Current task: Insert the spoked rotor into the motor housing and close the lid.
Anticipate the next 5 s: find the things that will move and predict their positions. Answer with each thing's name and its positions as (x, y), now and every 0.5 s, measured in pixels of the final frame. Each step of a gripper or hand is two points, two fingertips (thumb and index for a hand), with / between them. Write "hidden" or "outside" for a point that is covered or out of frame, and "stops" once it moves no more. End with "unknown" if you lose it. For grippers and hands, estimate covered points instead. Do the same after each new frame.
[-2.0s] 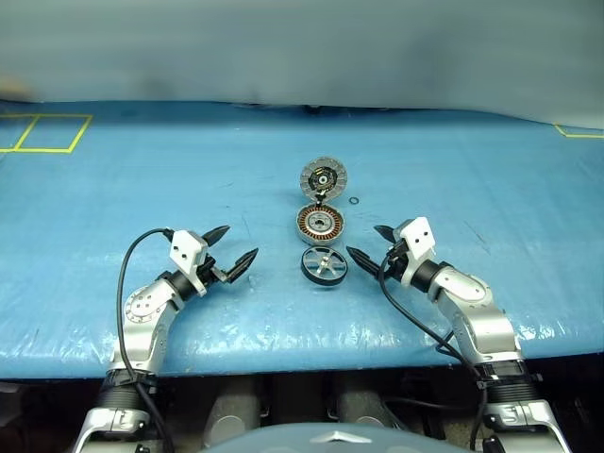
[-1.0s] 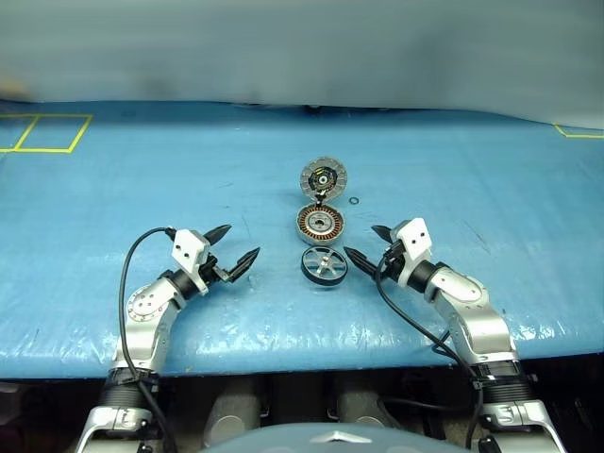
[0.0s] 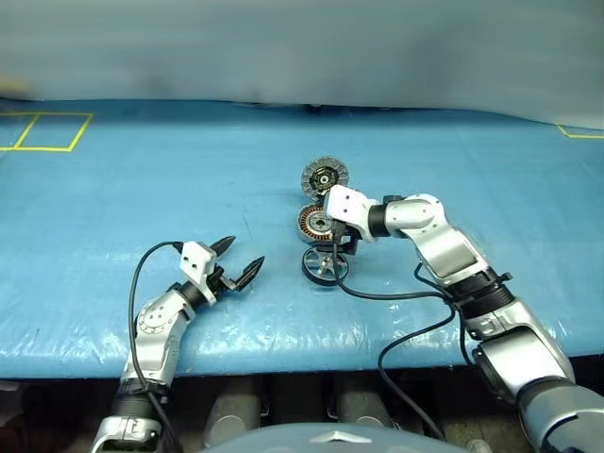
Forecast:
motor housing with copper coils: (320, 225) (320, 225) (320, 225) (319, 225) (318, 225) (315, 227) (301, 234) (282, 246) (279, 248) stops
round metal motor lid: (324, 179) (324, 179) (324, 179) (322, 180) (319, 180) (314, 181) (297, 187) (274, 198) stops
spoked rotor: (324, 266) (324, 266) (322, 269) (321, 271) (320, 273) (319, 274) (317, 275) (316, 281) stops
left gripper: (236, 237)/(264, 256) (233, 240)/(262, 259) (234, 240)/(263, 260) (233, 241)/(263, 261) (232, 241)/(262, 261) (229, 242)/(259, 262) (219, 246)/(250, 264) (212, 250)/(243, 269) (207, 252)/(239, 271) stops
right gripper: (314, 246)/(327, 203) (313, 248)/(329, 208) (311, 252)/(328, 212) (311, 250)/(326, 211) (311, 244)/(325, 209) (308, 242)/(322, 209) (294, 251)/(310, 217) (276, 264)/(293, 229) (271, 267)/(290, 231) (262, 276)/(289, 232) (264, 280)/(288, 234)

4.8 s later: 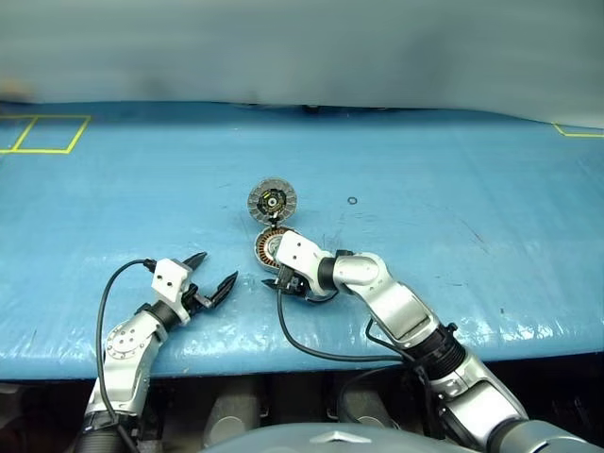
motor housing with copper coils: (278, 250) (278, 250) (279, 250) (276, 252) (266, 258) (257, 264) stops
round metal motor lid: (272, 201) (272, 201) (272, 202) (271, 205) (262, 210) (252, 215) stops
left gripper: (207, 252)/(238, 271) (206, 254)/(238, 272) (206, 255)/(238, 273) (204, 257)/(237, 275) (202, 258)/(235, 276) (201, 259)/(234, 277) (205, 264)/(236, 285) (213, 269)/(241, 294) (220, 273)/(246, 299) stops
right gripper: (261, 281)/(289, 235) (267, 278)/(287, 233) (271, 275)/(284, 231) (269, 275)/(281, 233) (258, 282)/(272, 239) (243, 285)/(262, 243) (275, 268)/(299, 240) (306, 267)/(329, 244) (312, 275)/(334, 254) (337, 233)/(360, 226) (334, 210)/(356, 206)

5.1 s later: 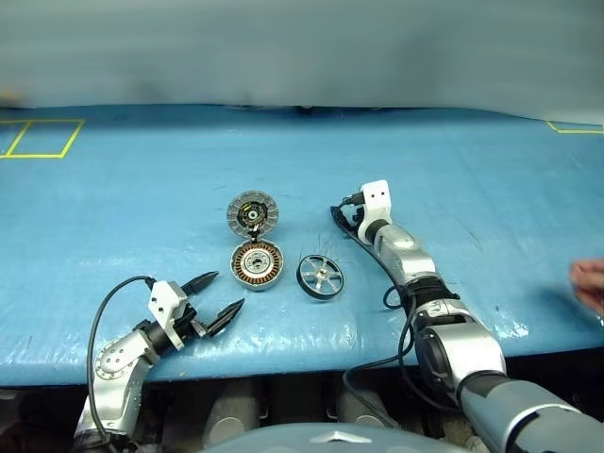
spoked rotor: (320, 277) (318, 277) (318, 277) (318, 277) (318, 277) (318, 277) (309, 284) stops
small black ring washer: (346, 200) (345, 199) (319, 209) (316, 228) (316, 232) (316, 233) (297, 228) (259, 254) (257, 256) stops
right gripper: (331, 207)/(354, 203) (337, 208)/(353, 203) (331, 209)/(347, 204) (314, 214)/(332, 212) (306, 233)/(322, 224) (312, 232)/(319, 228) (294, 229)/(301, 224) (257, 256)/(261, 246) (255, 258)/(259, 250) (253, 261)/(257, 254) (247, 265)/(259, 250)
human hand: (577, 293)/(571, 278) (353, 190)/(342, 187) (322, 210)/(313, 208) (500, 232)/(497, 213) (584, 268)/(579, 240) outside outside outside outside outside outside

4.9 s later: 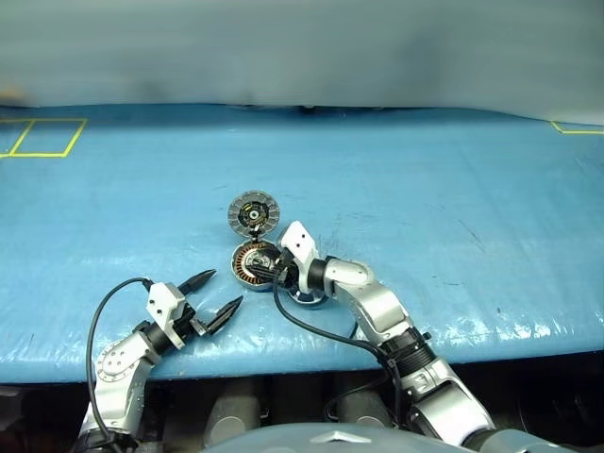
spoked rotor: (309, 284) (309, 284) (309, 284) (309, 284) (309, 284) (310, 284) (315, 285) (296, 265) (272, 255) (263, 257) (261, 258)
right gripper: (246, 267)/(260, 249) (250, 259)/(256, 252) (250, 258)/(253, 255) (250, 252)/(253, 248) (284, 266)/(290, 257) (313, 286)/(318, 271) (322, 291)/(325, 281) (304, 274)/(308, 267) (280, 264)/(284, 258) (271, 264)/(274, 259) (267, 265)/(273, 256)

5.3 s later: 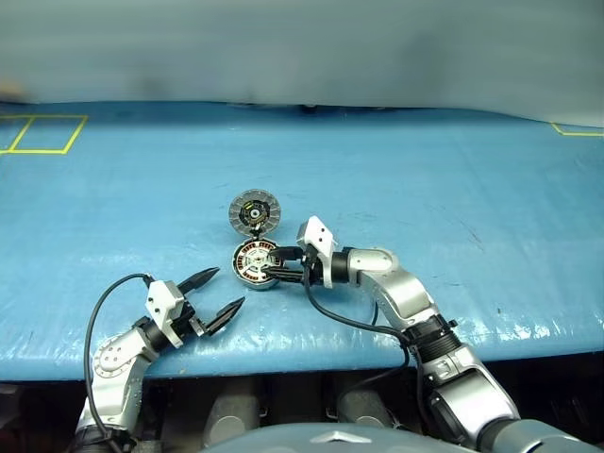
round metal motor lid: (255, 213) (253, 213) (251, 213) (250, 213) (252, 212) (261, 225) (266, 246) (266, 254) stops
left gripper: (220, 268)/(244, 297) (213, 256)/(235, 277) (205, 242)/(223, 254) (211, 219)/(218, 222) (241, 186)/(243, 188) (271, 201)/(273, 205) (271, 228)/(273, 232) (259, 238)/(260, 242) (242, 271)/(243, 275) (237, 287)/(238, 289) (239, 285)/(240, 288)
right gripper: (261, 270)/(268, 253) (272, 262)/(276, 253) (287, 259)/(290, 254) (296, 262)/(298, 259) (296, 273)/(298, 270) (314, 267)/(316, 264) (315, 255)/(316, 252) (309, 242)/(311, 239) (282, 248)/(287, 239) (257, 263)/(276, 232) (252, 267)/(268, 238)

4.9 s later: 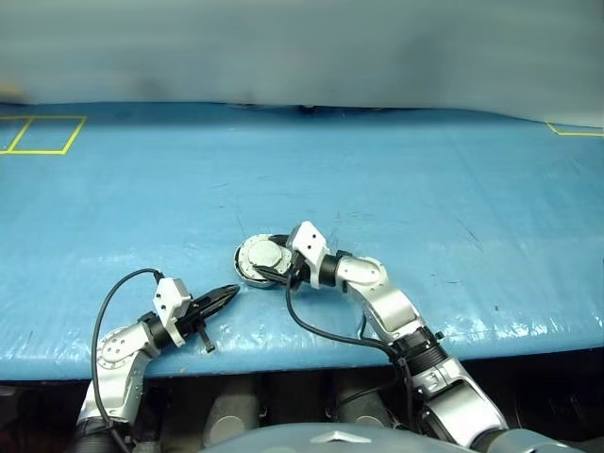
motor housing with copper coils: (261, 262) (258, 262) (256, 261) (254, 261) (252, 261) (250, 261) stops
round metal motor lid: (264, 257) (261, 257) (257, 257) (254, 257) (252, 258) (250, 258) stops
right gripper: (253, 267)/(268, 238) (249, 265)/(266, 237) (244, 263)/(264, 237) (240, 262)/(262, 238) (237, 262)/(260, 238) (235, 262)/(257, 239) (234, 258)/(258, 237) (232, 263)/(254, 241) stops

